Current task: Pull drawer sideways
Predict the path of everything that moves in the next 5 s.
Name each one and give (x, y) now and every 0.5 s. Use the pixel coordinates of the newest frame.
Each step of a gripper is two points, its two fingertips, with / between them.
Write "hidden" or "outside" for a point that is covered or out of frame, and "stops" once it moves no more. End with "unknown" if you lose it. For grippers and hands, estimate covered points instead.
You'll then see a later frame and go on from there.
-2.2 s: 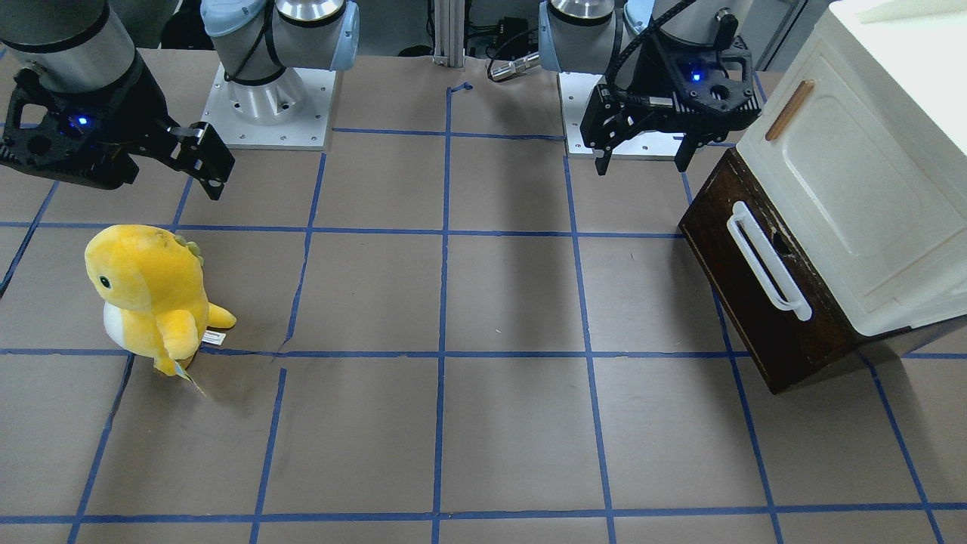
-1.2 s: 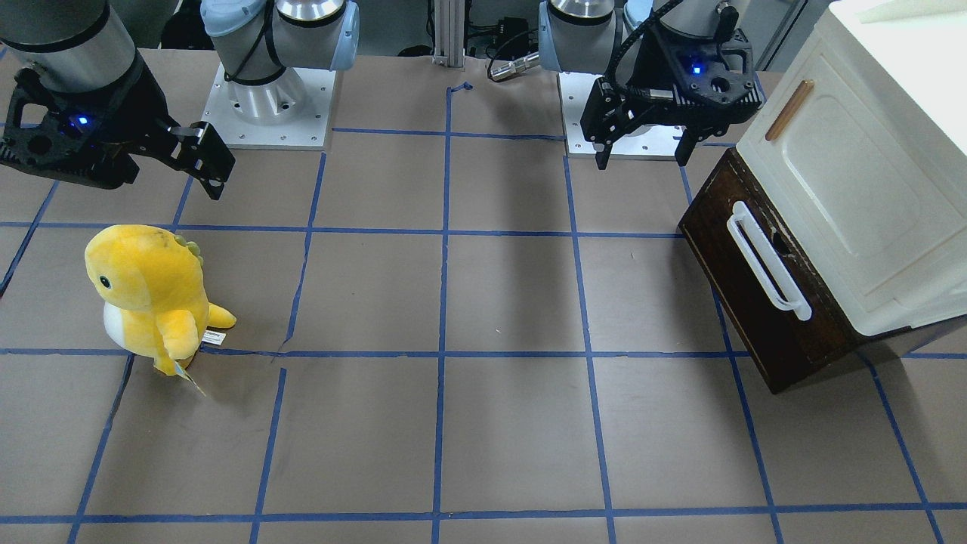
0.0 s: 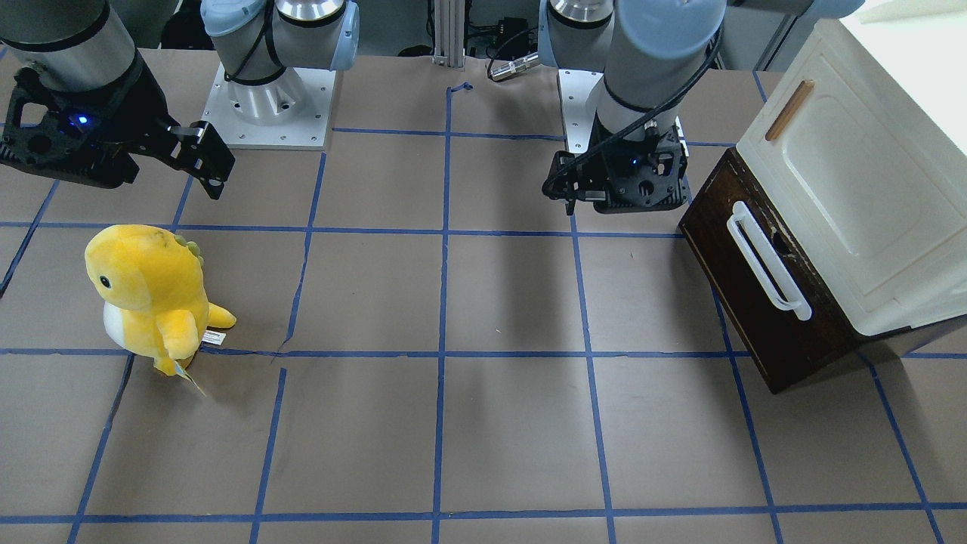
robot's left gripper: (639, 205)/(573, 210) (658, 253)/(599, 262) (704, 265)/(652, 273) (745, 262)/(698, 268) (773, 256)/(725, 262) (772, 255)/(751, 257) (771, 256)/(756, 258) (770, 258)/(755, 260) (769, 258)/(754, 260) (766, 259)/(751, 260) (760, 260)/(746, 261)

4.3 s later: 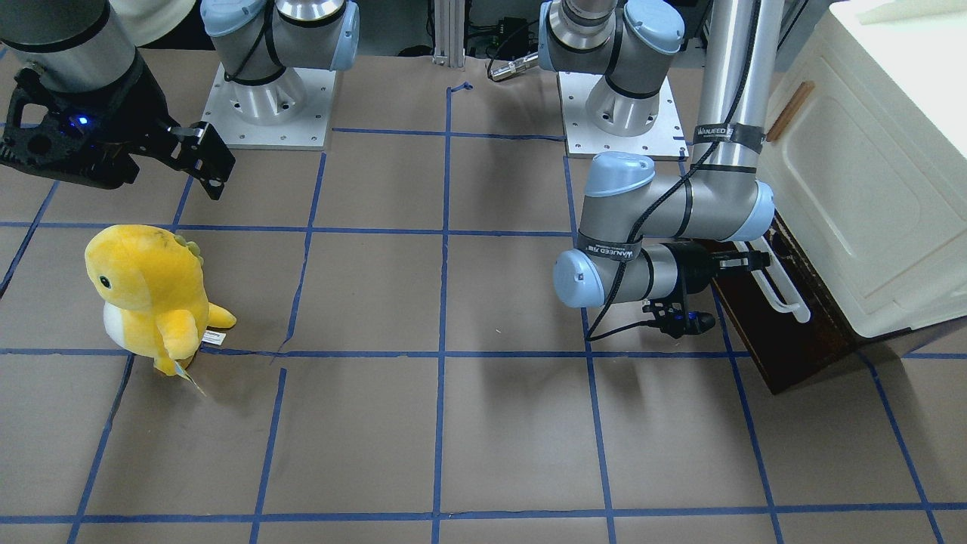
dark brown drawer with white handle: (839, 254) (831, 255) (824, 256) (816, 257) (804, 259) (795, 261) (792, 262) (791, 264) (788, 265) (781, 265) (774, 266)
robot's left gripper: (768, 258)/(753, 260) (763, 259)/(748, 261) (755, 261)/(740, 262) (744, 263)/(730, 264) (733, 264)/(720, 265) (722, 265)/(710, 265) (722, 268)/(710, 269) (722, 270)/(709, 270) (716, 270)/(704, 270) (709, 271)/(697, 270) (702, 270)/(690, 270)

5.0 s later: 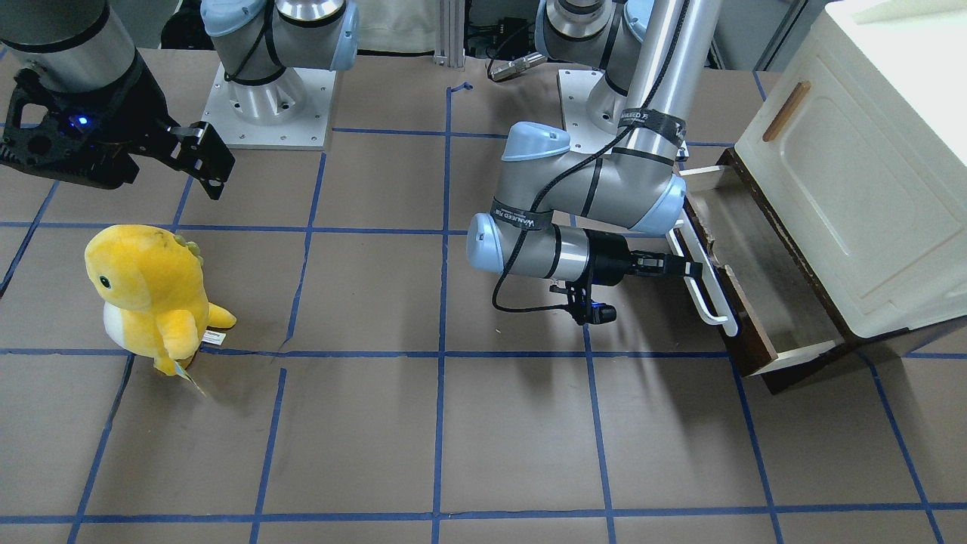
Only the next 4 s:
robot's left gripper: (702, 270)/(690, 270) (701, 270)/(689, 271) (701, 261)/(659, 266) (658, 225)/(600, 235) (623, 168)/(555, 174) (651, 160)/(579, 162) (660, 165)/(587, 166) stops

